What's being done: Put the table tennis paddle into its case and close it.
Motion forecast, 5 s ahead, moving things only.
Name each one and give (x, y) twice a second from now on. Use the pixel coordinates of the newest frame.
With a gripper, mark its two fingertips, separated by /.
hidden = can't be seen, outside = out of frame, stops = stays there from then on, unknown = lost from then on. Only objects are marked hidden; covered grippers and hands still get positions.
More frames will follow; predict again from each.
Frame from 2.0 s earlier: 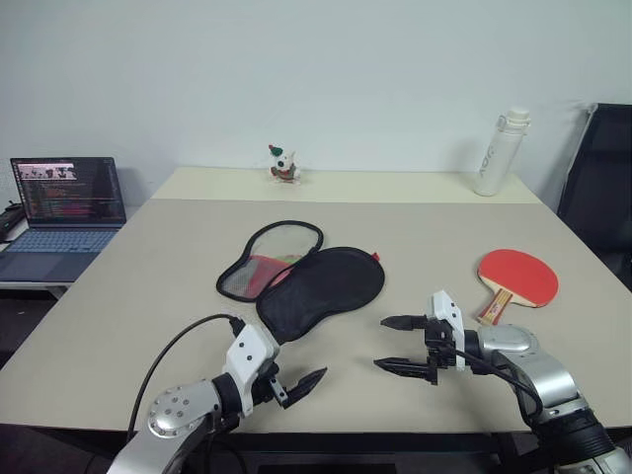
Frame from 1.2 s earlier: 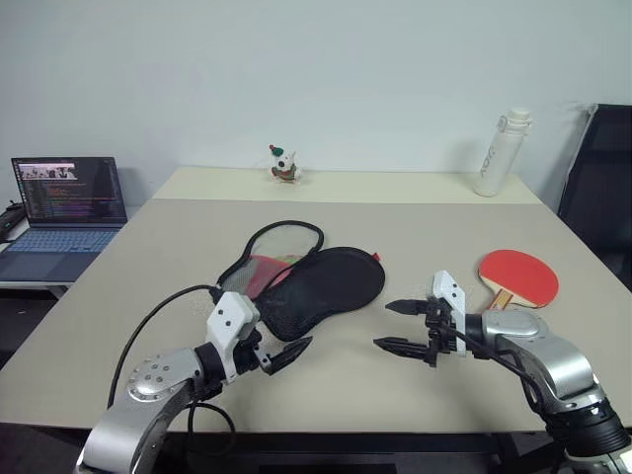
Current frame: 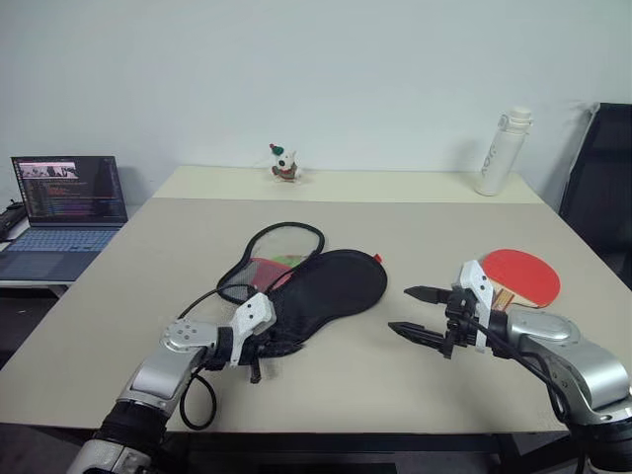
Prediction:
red and black paddle case: (303, 279) (303, 279) (303, 279) (303, 279) (303, 281) (327, 275) (342, 271) (342, 271) (342, 271) (340, 269) (347, 271)
green zipper charm: (288, 263) (288, 263) (288, 263) (288, 263) (288, 263) (296, 257) (300, 254) (300, 254) (300, 254) (299, 253) (304, 252)
left gripper: (304, 346)/(294, 339) (376, 329)/(371, 325) (346, 329)/(334, 327) (327, 343)/(315, 341) (309, 345)/(301, 342) (351, 326)/(344, 322) (377, 317)/(360, 307) (310, 306)/(294, 286) (294, 313)/(278, 294) (297, 316)/(280, 298) (302, 321)/(285, 301)
right gripper: (387, 324)/(403, 290) (397, 311)/(413, 278) (404, 316)/(420, 283) (401, 317)/(417, 284) (399, 317)/(415, 284) (404, 314)/(420, 282) (406, 312)/(424, 280) (392, 305)/(416, 288) (370, 312)/(393, 302) (353, 303)/(371, 296) (375, 300)/(380, 297)

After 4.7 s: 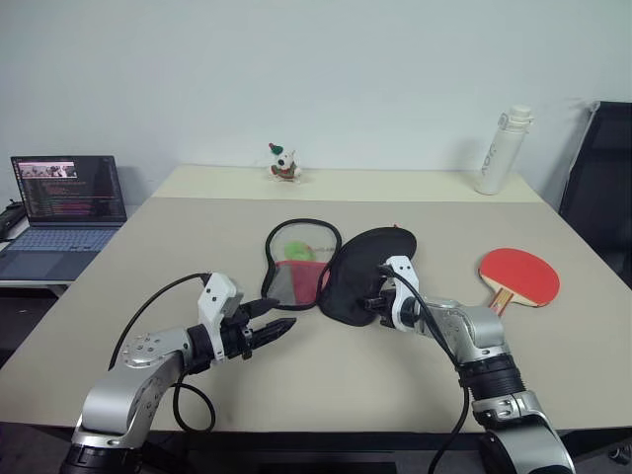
red and black paddle case: (340, 270) (352, 272) (362, 272) (372, 271) (372, 271) (372, 271) (372, 271) (372, 271) (368, 270) stops
red table tennis paddle: (517, 282) (517, 282) (517, 282) (517, 282) (517, 282) (517, 282) (517, 282) (497, 271) (482, 229) (434, 238) (403, 251)
green zipper charm: (298, 253) (308, 251) (318, 250) (327, 250) (327, 250) (327, 250) (327, 250) (327, 250) (321, 249) stops
left gripper: (296, 319)/(279, 300) (305, 322)/(289, 302) (310, 323)/(295, 303) (312, 324)/(297, 303) (316, 330)/(301, 308) (316, 329)/(304, 305) stops
right gripper: (359, 301)/(365, 299) (385, 299)/(390, 296) (402, 295)/(407, 291) (415, 288)/(419, 284) (444, 260)/(469, 254) (463, 274)/(495, 271) (478, 299)/(512, 301) (489, 295)/(504, 295) (480, 256)/(494, 253) (438, 266)/(451, 264) (409, 280)/(421, 278)

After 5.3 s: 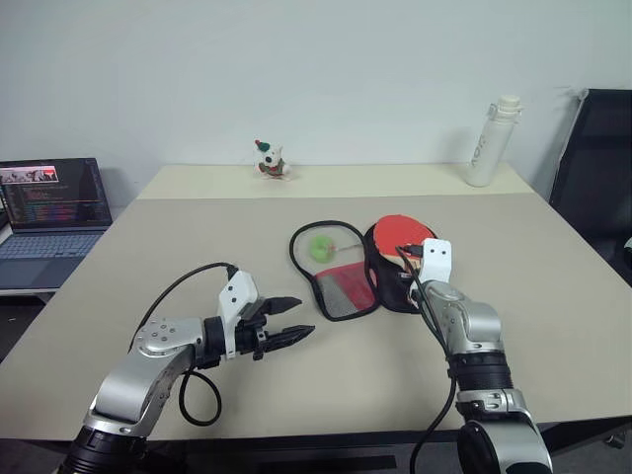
red and black paddle case: (366, 270) (366, 270) (366, 270) (366, 270) (370, 270) (384, 266) (404, 265) (409, 265) (409, 265) (405, 264) (396, 264)
red table tennis paddle: (406, 250) (405, 255) (404, 257) (404, 258) (407, 258) (417, 259) (411, 259) (409, 259) (409, 259) (405, 258) (395, 259)
green zipper charm: (320, 249) (320, 249) (320, 249) (320, 249) (325, 249) (336, 244) hidden (329, 248) (329, 248) (326, 249) (319, 251)
left gripper: (315, 327)/(302, 301) (310, 299)/(294, 276) (310, 297)/(294, 276) (299, 293)/(282, 276) (299, 290)/(292, 283) (340, 266)/(336, 262) (393, 239)/(388, 235) (361, 246)/(357, 244) (338, 255)/(334, 251) (327, 256)/(323, 253) (319, 266)/(315, 263)
right gripper: (410, 278)/(423, 276) (408, 283)/(422, 281) (394, 269)/(427, 267) (390, 254)/(423, 245) (386, 263)/(412, 245) (405, 266)/(430, 247) (428, 269)/(455, 256) (428, 266)/(457, 261) (422, 272)/(450, 266) (419, 275)/(445, 263) (406, 279)/(423, 267)

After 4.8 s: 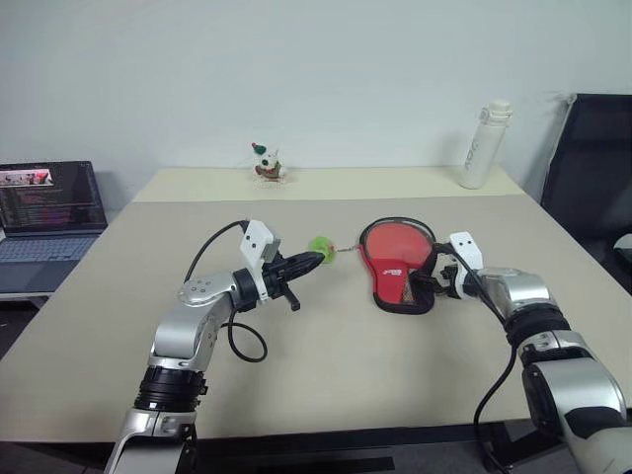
red and black paddle case: (399, 264) (391, 265) (360, 287) (352, 322) (355, 346) (357, 351) (359, 351) (364, 351) stops
red table tennis paddle: (399, 258) (390, 260) (360, 281) (351, 312) (353, 333) (355, 337) (357, 337) (362, 337) stops
green zipper charm: (322, 250) (314, 252) (306, 252) (305, 266) (307, 279) (307, 281) (311, 281) (316, 281) (318, 280) (323, 280) (326, 279)
left gripper: (325, 257)/(321, 254) (311, 280)/(307, 277) (296, 324)/(292, 321) (284, 363)/(280, 359) (282, 373)/(278, 369) (285, 368)/(281, 364) (279, 329)/(275, 325) (291, 289)/(270, 277) (306, 280)/(280, 264) (320, 290)/(299, 270) (323, 287)/(314, 279)
right gripper: (410, 277)/(433, 260) (400, 282)/(408, 277) (367, 301)/(373, 297) (362, 338)/(368, 333) (368, 364)/(374, 359) (375, 371)/(381, 366) (387, 344)/(407, 326) (350, 326)/(372, 304) (335, 327)/(357, 303) (334, 336)/(357, 311) (334, 328)/(359, 304)

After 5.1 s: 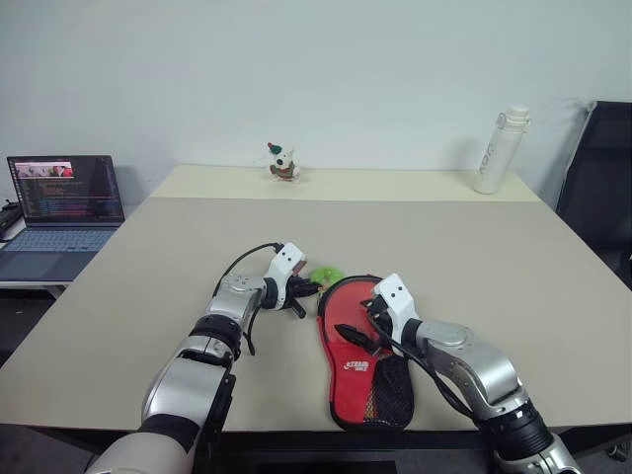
green zipper charm: (326, 278) (325, 276) (365, 272) (406, 267) (418, 284) (417, 294) (417, 295) (416, 295) (416, 294) (417, 289) (433, 285)
left gripper: (323, 286)/(317, 281) (319, 282)/(314, 277) (361, 276)/(356, 272) (404, 270)/(399, 266) (429, 281)/(406, 275) (392, 259)/(369, 245) (357, 274)/(344, 254) (372, 322)/(361, 298) (375, 330)/(363, 306) stops
right gripper: (334, 326)/(359, 302) (334, 339)/(357, 312) (335, 347)/(358, 318) (335, 355)/(359, 324) (332, 358)/(356, 326) (337, 356)/(361, 326) (376, 326)/(398, 301) (393, 296)/(418, 277) (393, 298)/(419, 280) (407, 294)/(418, 285) (428, 288)/(434, 282)

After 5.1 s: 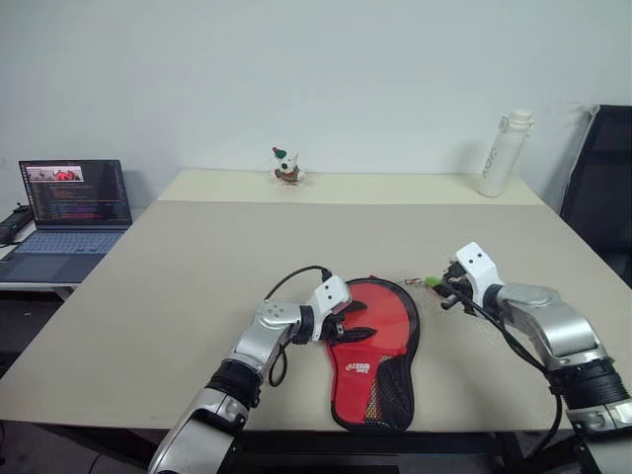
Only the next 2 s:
green zipper charm: (436, 284) (468, 366) (461, 451) (441, 465) (413, 453)
left gripper: (377, 331)/(367, 306) (391, 325)/(379, 300) (394, 326)/(382, 301) (380, 326)/(368, 301) (356, 326)/(344, 301)
right gripper: (433, 286)/(438, 281) (465, 375)/(471, 367) (466, 454)/(472, 448) (449, 429)/(455, 418) (423, 355)/(429, 332)

